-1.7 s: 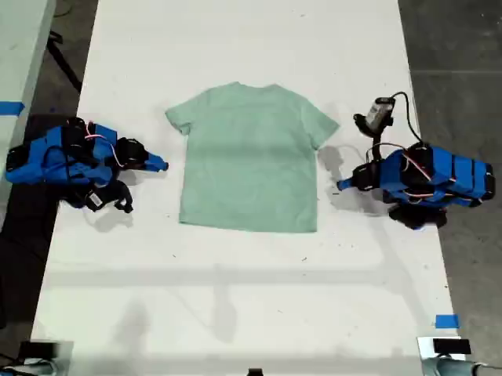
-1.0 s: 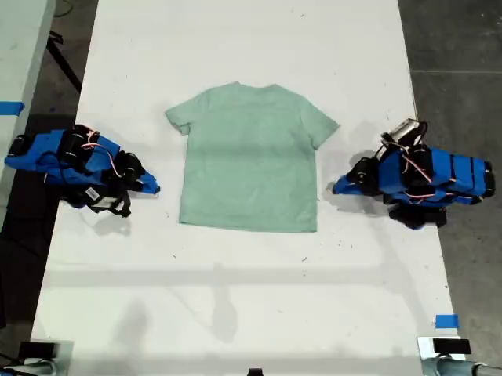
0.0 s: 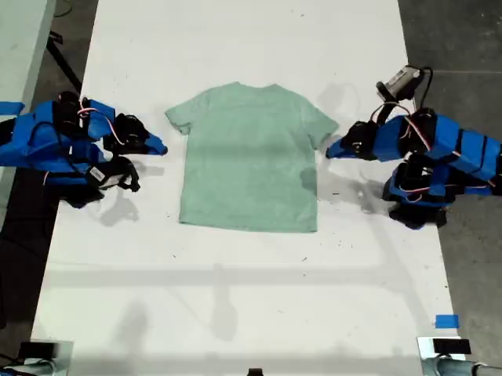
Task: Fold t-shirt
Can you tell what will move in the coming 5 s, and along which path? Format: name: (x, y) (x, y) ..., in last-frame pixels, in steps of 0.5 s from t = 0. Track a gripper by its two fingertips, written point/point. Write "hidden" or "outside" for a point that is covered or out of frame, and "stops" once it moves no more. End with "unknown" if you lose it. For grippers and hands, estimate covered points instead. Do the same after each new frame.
mint green t-shirt: (250, 154) (250, 154) (250, 154) (250, 154) (250, 154) (263, 154) (257, 157) (255, 159) (255, 160) (255, 160) (248, 156)
robot's left gripper: (164, 153)/(164, 153) (171, 110)/(171, 110) (170, 100)/(187, 97) (173, 103)/(194, 100) (175, 104)/(196, 101) (174, 106)/(194, 104) (173, 108)/(194, 105) (172, 110)/(192, 107) (173, 109)/(194, 106) (185, 113)/(205, 111) (185, 112)/(186, 112)
robot's right gripper: (329, 154)/(329, 154) (337, 117)/(337, 117) (351, 107)/(336, 101) (352, 118)/(331, 112) (343, 130)/(325, 127) (341, 119)/(341, 118) (298, 106)/(298, 105) (274, 128)/(268, 127) (297, 106)/(281, 103) (309, 126)/(297, 125) (315, 135)/(311, 134)

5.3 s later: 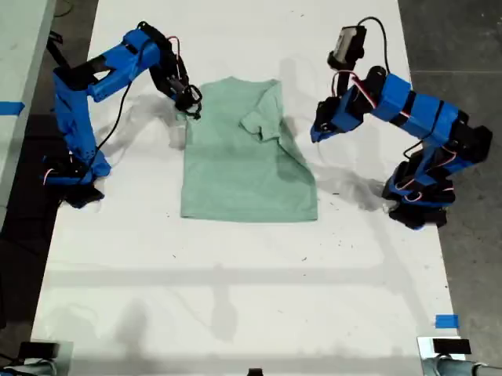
robot's left gripper: (180, 99)/(180, 99) (209, 97)/(209, 96) (237, 107)/(248, 105) (219, 114)/(237, 117) (172, 155)/(190, 158) (180, 168)/(196, 170) (180, 169)/(197, 171) stops
robot's right gripper: (318, 138)/(316, 137) (321, 141)/(321, 141) (323, 151)/(323, 151) (326, 164)/(319, 163) (323, 174)/(306, 174) (312, 183)/(296, 186) (309, 180)/(308, 180) (306, 171)/(305, 171) (276, 187)/(275, 187) (269, 190)/(247, 193) (281, 149)/(263, 150)

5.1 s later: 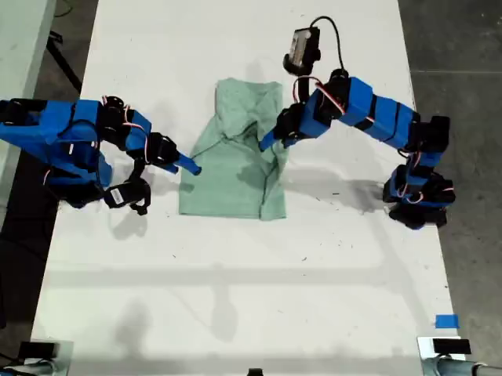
mint green t-shirt: (238, 156) (238, 156) (238, 156) (238, 156) (234, 157) (227, 159) (223, 161) (229, 163) stops
robot's left gripper: (179, 172)/(195, 174) (179, 172)/(195, 174) (176, 173)/(192, 176) (178, 191)/(194, 192) (175, 197)/(186, 198) (163, 190)/(163, 190) (178, 187)/(179, 187) (200, 202)/(209, 205) (179, 175)/(204, 182) (166, 201)/(189, 210) (170, 206)/(192, 213)
robot's right gripper: (283, 145)/(266, 146) (287, 150)/(273, 151) (296, 161)/(294, 161) (299, 162)/(299, 162) (301, 159)/(301, 159) (305, 160)/(305, 160) (307, 161)/(306, 161) (308, 163)/(308, 163) (308, 166)/(308, 166) (285, 202)/(266, 205) (266, 211)/(249, 214)

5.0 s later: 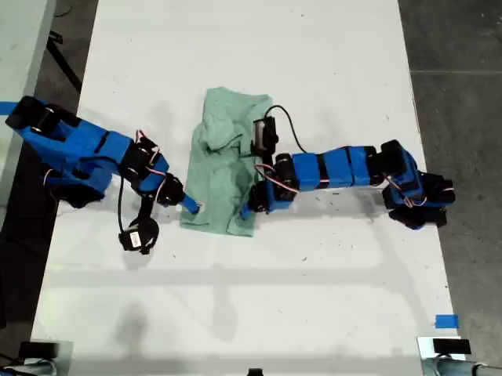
mint green t-shirt: (229, 163) (229, 163) (231, 166) (238, 179) (240, 169) (242, 159) (242, 148) (243, 142) (243, 140) stops
robot's left gripper: (170, 206)/(192, 213) (176, 211)/(197, 218) (186, 215)/(187, 215) (208, 232)/(209, 232) (207, 235)/(207, 235) (213, 179)/(214, 179) (208, 132)/(208, 132) (210, 129)/(211, 129) (199, 97)/(218, 97) (159, 71)/(177, 66) (146, 134)/(148, 133)
robot's right gripper: (266, 211)/(249, 214) (260, 218)/(245, 221) (259, 221)/(258, 221) (283, 225)/(282, 225) (277, 220)/(276, 220) (265, 173)/(264, 173) (266, 136)/(266, 136) (267, 132)/(267, 132) (276, 101)/(258, 97) (323, 82)/(312, 77) (346, 146)/(342, 144)

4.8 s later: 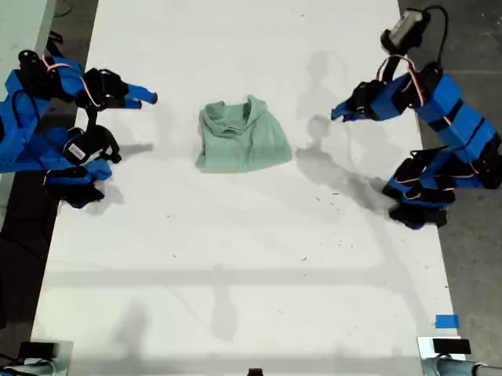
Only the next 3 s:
robot's left gripper: (143, 107)/(154, 103) (157, 158)/(157, 158) (163, 169)/(163, 169) (161, 170)/(161, 170) (160, 169)/(160, 169) (159, 173)/(164, 172) (159, 177)/(163, 176)
robot's right gripper: (343, 117)/(337, 114) (347, 171)/(347, 171) (281, 151)/(281, 151) (229, 150)/(228, 150) (250, 96)/(250, 96) (276, 96)/(276, 96) (339, 179)/(339, 179)

